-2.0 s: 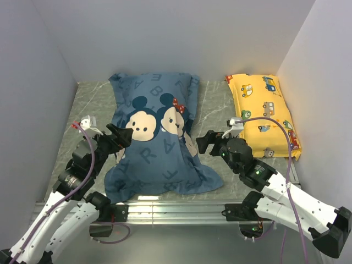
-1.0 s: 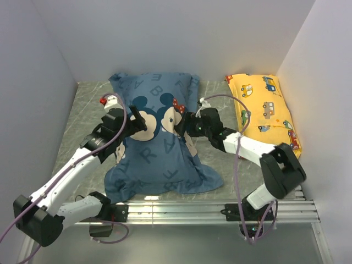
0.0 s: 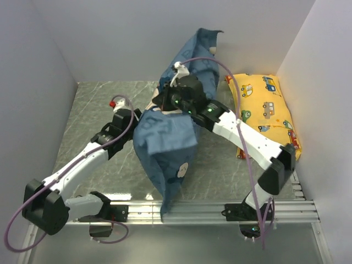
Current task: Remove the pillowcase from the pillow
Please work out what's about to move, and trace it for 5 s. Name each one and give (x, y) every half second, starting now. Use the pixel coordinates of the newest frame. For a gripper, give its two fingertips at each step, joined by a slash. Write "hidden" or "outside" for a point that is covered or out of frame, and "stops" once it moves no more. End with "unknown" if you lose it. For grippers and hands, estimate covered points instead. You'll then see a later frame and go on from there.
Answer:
blue cartoon mouse pillowcase: (175, 122) (165, 133) (159, 139) (157, 139) (156, 139) (142, 141) (135, 142) (135, 142) (136, 142) (147, 127) (139, 126)
robot's left gripper: (140, 130)/(151, 125) (110, 117)/(126, 107) (118, 137)/(135, 128) (108, 132)/(127, 124) (127, 133)/(142, 128) (132, 114)/(135, 113) (126, 96)/(139, 90) (121, 125)/(138, 117) (119, 141)/(132, 130) (126, 111)/(126, 111) (127, 108)/(144, 102)
robot's right gripper: (153, 101)/(153, 101) (138, 119)/(138, 119) (138, 97)/(149, 97) (177, 94)/(190, 96) (183, 102)/(183, 102) (172, 119)/(172, 119) (154, 129)/(155, 129) (166, 107)/(180, 106) (169, 106)/(169, 106) (181, 124)/(181, 124) (178, 119)/(188, 119)

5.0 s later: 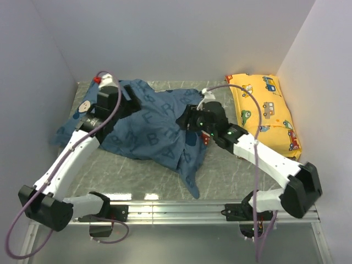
robot's left gripper: (124, 108)/(140, 102) (164, 122)/(183, 124) (172, 124)/(173, 124) (152, 112)/(168, 114) (170, 126)/(184, 130) (169, 122)/(169, 122) (134, 116)/(134, 116) (141, 120)/(141, 120) (142, 120)/(142, 120) (137, 117)/(137, 117) (139, 117)/(145, 116)
robot's right gripper: (177, 120)/(187, 121) (194, 136)/(205, 138) (192, 141)/(194, 142) (197, 142)/(197, 142) (197, 142)/(197, 142) (199, 142)/(199, 142) (204, 144)/(204, 144) (192, 132)/(198, 132) (190, 130)/(190, 130) (204, 139)/(204, 139) (191, 141)/(191, 141)

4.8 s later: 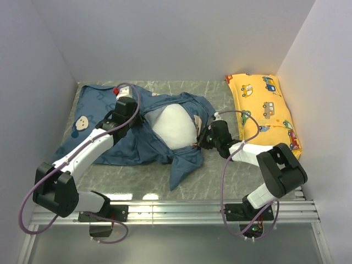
blue cartoon mouse pillowcase: (137, 129) (134, 129) (134, 129) (134, 129) (133, 128) (133, 127) (132, 124) (130, 123) (127, 124) (128, 131) (129, 135)
white pillow: (145, 125) (142, 125) (142, 125) (142, 125) (141, 124) (140, 123) (139, 121) (138, 119) (137, 120) (139, 132) (142, 138)
robot's left gripper: (141, 118)/(142, 118) (138, 115)/(149, 114) (141, 107)/(155, 106) (151, 102)/(171, 104) (170, 123)/(190, 128) (177, 126)/(177, 126) (176, 117)/(176, 117) (166, 107)/(166, 107) (160, 103)/(160, 103) (163, 126)/(163, 126) (163, 136)/(163, 136)
robot's right gripper: (193, 142)/(193, 142) (191, 140)/(191, 140) (192, 141)/(192, 141) (192, 141)/(192, 141) (192, 141)/(192, 141) (194, 140)/(194, 140) (197, 140)/(197, 140) (201, 138)/(201, 138) (197, 142)/(197, 142) (193, 133)/(203, 134) (199, 127)/(199, 127)

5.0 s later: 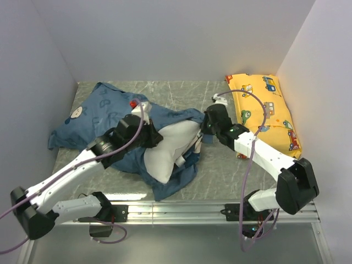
blue cartoon mouse pillowcase: (129, 135) (126, 137) (129, 135) (131, 131) (138, 132) (139, 134) (139, 134) (139, 134) (142, 136) (143, 137) (144, 134)
white pillow: (142, 139) (144, 142) (146, 132) (150, 124) (156, 130) (158, 132) (158, 133) (162, 130) (169, 132) (172, 134) (170, 131)
robot's left gripper: (162, 137)/(162, 137) (154, 142)/(154, 142) (157, 116)/(157, 116) (161, 104)/(161, 104) (189, 116)/(192, 116) (178, 109)/(193, 108) (163, 122)/(180, 124) (142, 111)/(142, 111) (128, 113)/(134, 111) (130, 127)/(146, 125) (144, 153)/(147, 152)
robot's right gripper: (202, 126)/(202, 126) (194, 125)/(194, 125) (190, 121)/(194, 123) (209, 110)/(215, 114) (201, 123)/(211, 123) (200, 130)/(211, 131) (194, 138)/(195, 138) (208, 128)/(208, 128) (211, 128)/(211, 128) (215, 130)/(215, 130) (215, 128)/(215, 128)

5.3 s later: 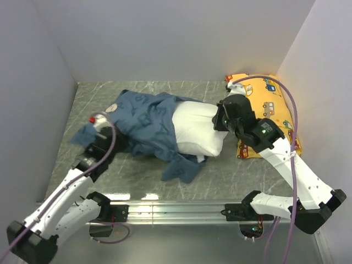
blue cartoon mouse pillowcase: (144, 131) (118, 127) (106, 129) (107, 123) (112, 126) (115, 140) (115, 140) (114, 140) (118, 139) (124, 136) (122, 136)
white pillow: (169, 128) (158, 131) (145, 129) (140, 122) (143, 134) (145, 153) (142, 155) (140, 156) (144, 148) (146, 141) (153, 140)
robot's left gripper: (126, 137)/(126, 137) (89, 112)/(89, 112) (96, 114)/(96, 114) (116, 102)/(116, 102) (138, 102)/(139, 102) (142, 110)/(144, 109) (143, 110)/(146, 109) (143, 111)/(148, 109) (136, 97)/(152, 93) (142, 131)/(160, 131) (121, 116)/(121, 116)
robot's right gripper: (215, 119)/(215, 119) (213, 119)/(213, 119) (182, 124)/(182, 124) (172, 119)/(172, 119) (188, 116)/(196, 118) (178, 127)/(189, 126) (167, 161)/(179, 159) (154, 168)/(168, 164) (179, 143)/(179, 143) (185, 139)/(185, 139) (194, 134)/(194, 134)

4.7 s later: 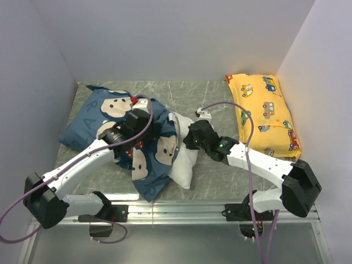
blue cartoon mouse pillowcase: (124, 135) (122, 136) (121, 137) (123, 136) (127, 133) (130, 130) (129, 129) (131, 124) (133, 120) stops
white pillow: (146, 141) (156, 139) (163, 139) (164, 139) (166, 134) (166, 130) (163, 132) (166, 133) stops
robot's left gripper: (148, 131)/(155, 132) (97, 118)/(97, 118) (110, 126)/(110, 126) (110, 123)/(110, 123) (113, 109)/(130, 102) (104, 127)/(119, 116) (110, 140)/(119, 131) (106, 120)/(117, 108) (111, 148)/(119, 135) (113, 140)/(118, 129) (117, 131)/(117, 130)
robot's right gripper: (185, 140)/(185, 140) (202, 129)/(202, 129) (203, 131)/(214, 131) (161, 147)/(174, 138) (170, 134)/(170, 134) (173, 126)/(173, 126) (168, 131)/(168, 131) (169, 133)/(169, 133) (169, 132)/(169, 132) stops

